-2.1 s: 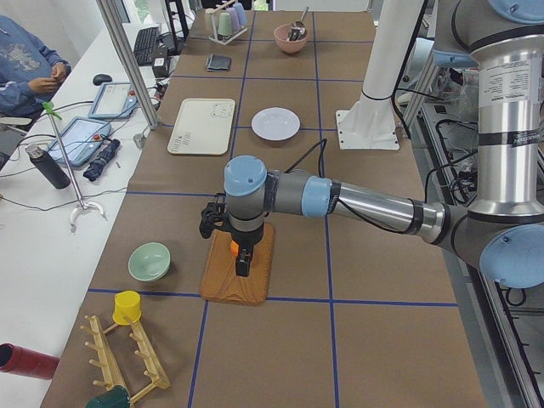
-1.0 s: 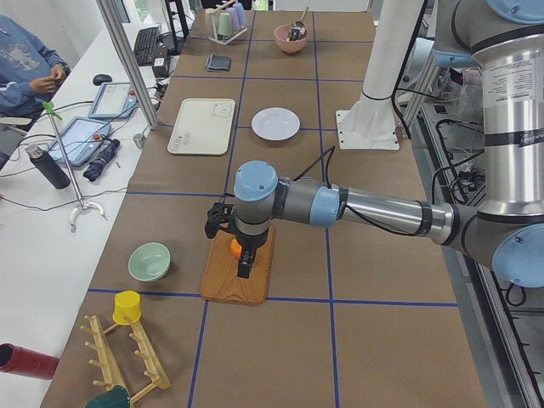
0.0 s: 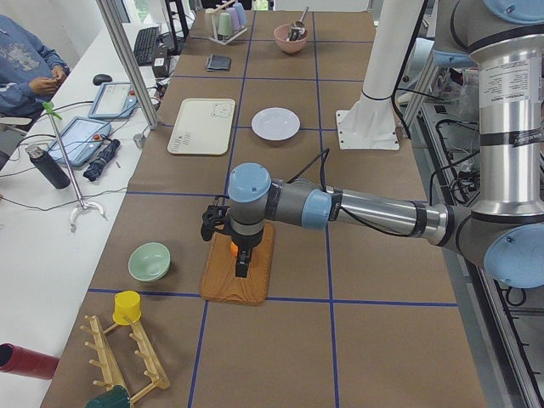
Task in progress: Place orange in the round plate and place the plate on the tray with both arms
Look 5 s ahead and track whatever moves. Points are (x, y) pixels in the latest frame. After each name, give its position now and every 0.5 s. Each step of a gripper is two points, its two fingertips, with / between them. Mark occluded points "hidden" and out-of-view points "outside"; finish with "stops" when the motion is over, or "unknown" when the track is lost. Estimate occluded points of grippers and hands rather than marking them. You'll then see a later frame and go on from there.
orange: (241, 247) (241, 247) (241, 247) (241, 247) (241, 247) (242, 244) (242, 230) (242, 186) (250, 145) (269, 123) (275, 120)
robot's left gripper: (241, 272)/(248, 244) (241, 252)/(247, 228) (234, 254)/(240, 231) (233, 255)/(239, 234) (237, 256)/(244, 234) (239, 258)/(244, 238) (240, 247)/(244, 230) (235, 203)/(238, 188) (252, 151)/(251, 139) (272, 125)/(272, 115) (276, 126)/(276, 117)
robot's right gripper: (273, 7)/(268, 1) (273, 9)/(269, 3) (273, 10)/(269, 5) (274, 12)/(269, 6) (274, 13)/(270, 7) (274, 14)/(270, 8) (274, 14)/(269, 8) (273, 14)/(268, 8) (269, 17)/(265, 11) stops

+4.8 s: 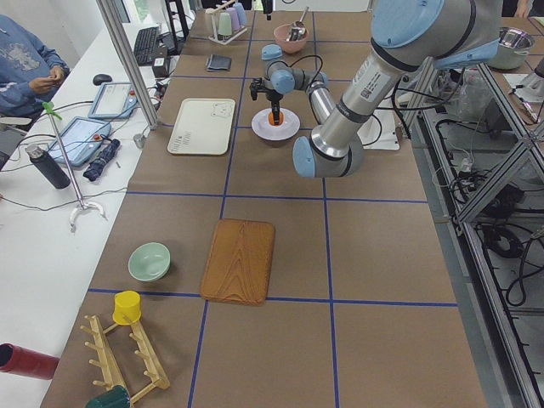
robot's left gripper: (277, 124)/(276, 115) (276, 128)/(276, 119) (278, 130)/(277, 120) (277, 129)/(276, 116) (268, 136)/(268, 121) (254, 156)/(256, 139) (242, 176)/(247, 158) stops
robot's right gripper: (270, 20)/(266, 14) (270, 21)/(266, 15) (270, 22)/(266, 16) (270, 22)/(267, 16) (268, 31)/(265, 25) (269, 55)/(267, 51) (279, 89)/(279, 85) (278, 101)/(280, 100) (275, 104)/(278, 105) (275, 108)/(278, 108) (278, 111)/(281, 112)

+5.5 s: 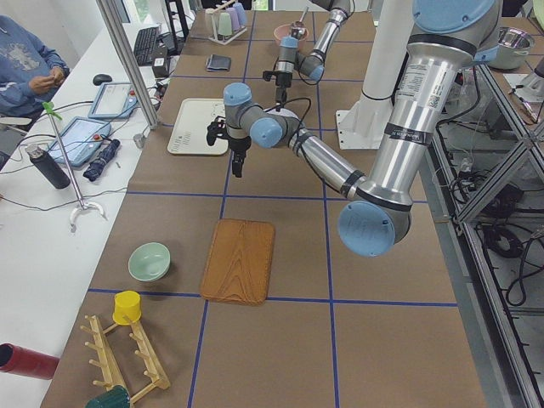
white round plate: (275, 124) (275, 124) (275, 124) (275, 124) (275, 123) (272, 117) (259, 114) (238, 113) (224, 114) (215, 117) (206, 119)
robot's left gripper: (239, 177)/(243, 159) (238, 176)/(242, 157) (237, 176)/(242, 157) (237, 175)/(242, 157) (238, 175)/(242, 156) (238, 173)/(243, 155) (239, 172)/(243, 154) (239, 169)/(244, 151) stops
robot's right gripper: (279, 112)/(282, 114) (280, 114)/(282, 115) (281, 114)/(282, 115) (282, 112)/(282, 113) (282, 110)/(282, 110) (279, 104)/(279, 104) (270, 99)/(271, 99) (250, 101)/(251, 102) (232, 102)/(233, 102) (222, 107)/(223, 107) (220, 110)/(221, 111)

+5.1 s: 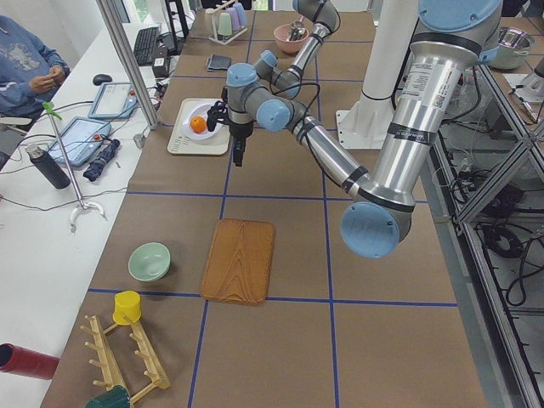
robot's left gripper: (238, 165)/(242, 147) (238, 164)/(242, 145) (237, 164)/(241, 145) (233, 167)/(238, 148) (227, 176)/(235, 157) (225, 185)/(234, 167) (221, 208)/(234, 188) (225, 229)/(239, 207) (226, 248)/(237, 224) (233, 254)/(242, 228) (237, 259)/(245, 232)
robot's right gripper: (220, 111)/(221, 111) (219, 109)/(223, 113) (232, 99)/(241, 109) (246, 91)/(252, 98) (234, 75)/(236, 75) (229, 49)/(229, 45) (235, 28)/(233, 23) (243, 17)/(240, 11) (252, 5)/outside (260, 0)/outside (263, 1)/outside

